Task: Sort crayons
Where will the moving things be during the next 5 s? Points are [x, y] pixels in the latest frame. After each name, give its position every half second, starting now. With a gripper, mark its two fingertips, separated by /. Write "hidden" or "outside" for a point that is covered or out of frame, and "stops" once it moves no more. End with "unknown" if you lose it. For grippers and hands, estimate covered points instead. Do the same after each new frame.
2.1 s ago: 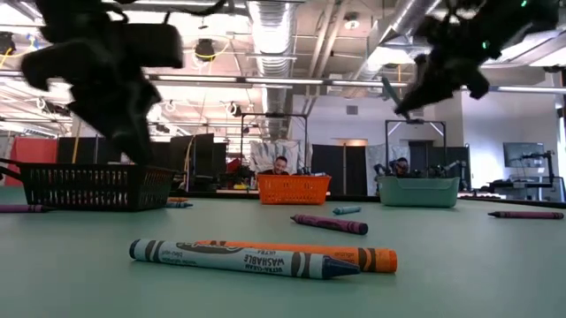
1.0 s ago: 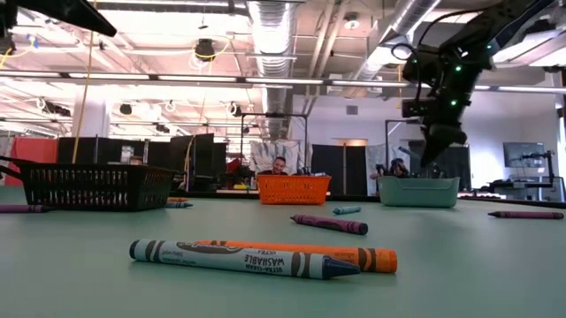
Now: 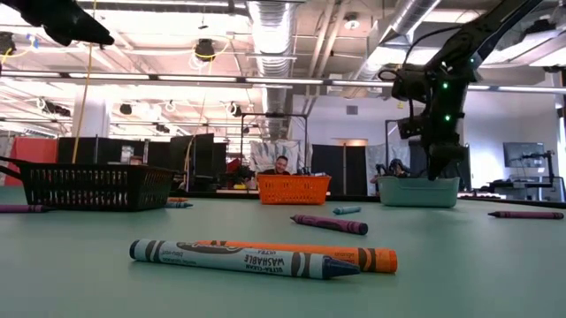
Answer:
purple crayon: [526, 215] [526, 215] [526, 215] [526, 215] [526, 215] [526, 215] [501, 213] [349, 141] [206, 117] [126, 112] hidden
robot's left gripper: [116, 35]/[112, 30] [100, 38]/[89, 30] [92, 39]/[79, 29] stops
robot's right gripper: [429, 177]/[427, 173] [422, 122]/[423, 122] [490, 93]/[487, 99] [558, 152]/[544, 151] [514, 180]/[505, 179] [515, 207]/[507, 204] [510, 221]/[508, 221] [352, 142]/[352, 142] [171, 82]/[171, 82] [113, 104]/[115, 106] [151, 97]/[158, 103]

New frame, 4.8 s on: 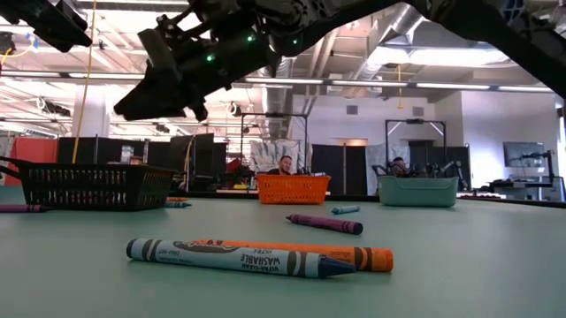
orange crayon: hidden hidden hidden hidden hidden hidden hidden hidden [497, 193] [324, 127] hidden
robot's right gripper: [121, 107]/[128, 111] [255, 75]/[255, 84] [531, 92]/[500, 104] outside outside outside outside outside [514, 204]/[514, 204] [296, 116]/[297, 116] [282, 104]/[282, 104]

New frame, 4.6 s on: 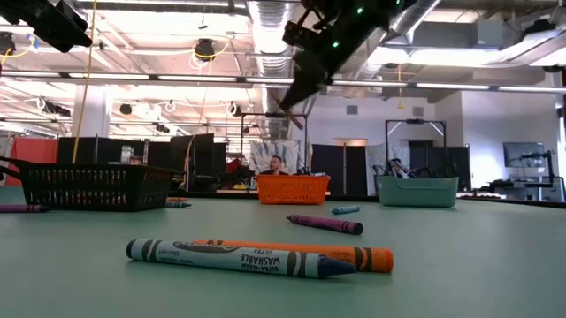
robot's left gripper: [92, 38]/[79, 29] [92, 38]/[79, 29] [92, 38]/[78, 29] [92, 38]/[79, 29] [92, 38]/[79, 29] [107, 20]/[99, 5] [123, 1]/outside [208, 21]/[197, 14] [337, 111]/[325, 120] [332, 199]/[320, 208] [296, 225]/[287, 230]
robot's right gripper: [284, 106]/[284, 106] [284, 115]/[284, 115] [289, 152]/[290, 150] [297, 126]/[298, 124] [362, 101]/[359, 103] outside [498, 15]/[481, 21] [429, 49]/[421, 52] [471, 32]/[457, 38] stops

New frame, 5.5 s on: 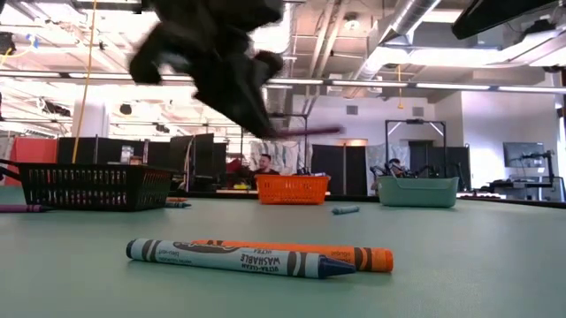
purple crayon: [305, 133] [176, 200] [89, 230] [39, 237] [58, 225] [81, 206] hidden hidden hidden hidden hidden
blue crayon: [347, 210] [347, 210] [347, 210] [347, 210] [347, 210] [347, 210] [347, 210] [347, 210] [347, 210] [347, 210] [359, 211]
robot's left gripper: [275, 141]/[275, 141] [160, 84]/[160, 84] [104, 144]/[104, 144] [53, 277]/outside [28, 301]/[20, 304] [113, 144]/[110, 145] [111, 115]/[110, 116] [128, 142]/[126, 143] [138, 139]/[135, 141] [261, 110]/[261, 107] [339, 182]/[346, 182]
robot's right gripper: [471, 28]/[457, 35] [469, 21]/[455, 28] [437, 29]/[428, 35] [424, 35]/[416, 40] [424, 35]/[416, 40] [423, 34]/[416, 39] [424, 34]/[416, 39] [424, 34]/[416, 39] [423, 34]/[415, 39] [410, 42]/[404, 46] [440, 25]/[430, 31]

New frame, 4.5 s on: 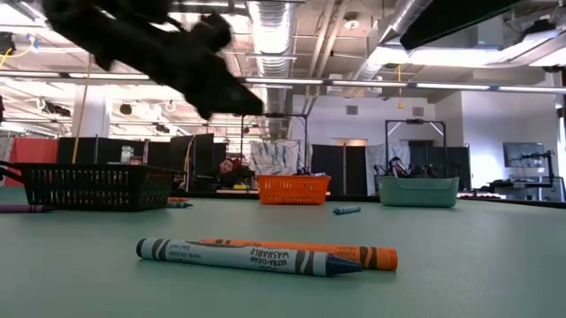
blue crayon: [347, 210] [359, 211] [371, 212] [391, 213] [400, 213] [404, 214] [409, 213] [408, 205] [399, 184] [391, 163] hidden
robot's left gripper: [261, 110]/[261, 107] [339, 182]/[346, 182] [343, 202]/[350, 204] [374, 190]/[383, 188] [389, 177]/[399, 175] [392, 167]/[411, 165] [389, 222]/[413, 230] [398, 236]/[404, 238] [403, 213]/[405, 213] [378, 152]/[379, 152] [385, 123]/[385, 123]
robot's right gripper: [410, 42]/[404, 46] [440, 25]/[430, 31] [459, 18]/[447, 25] [456, 19]/[444, 26] [455, 19]/[443, 26] [449, 23]/[438, 29] [450, 24]/[439, 30] [451, 24]/[439, 30] [451, 23]/[440, 30] [485, 4]/[468, 13] outside

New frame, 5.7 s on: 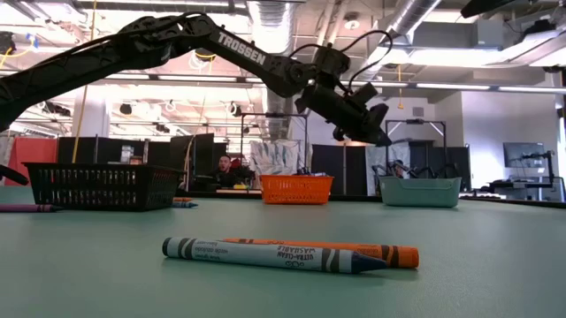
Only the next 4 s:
robot's left gripper: [391, 141]/[392, 141] [399, 130]/[400, 130] [395, 131]/[403, 129] [334, 105]/[340, 105] [259, 61]/[261, 57] outside outside outside outside
robot's right gripper: [464, 11]/[464, 11] [464, 10]/[464, 10] [463, 10]/[463, 10] [460, 25]/[460, 25] outside outside outside outside outside

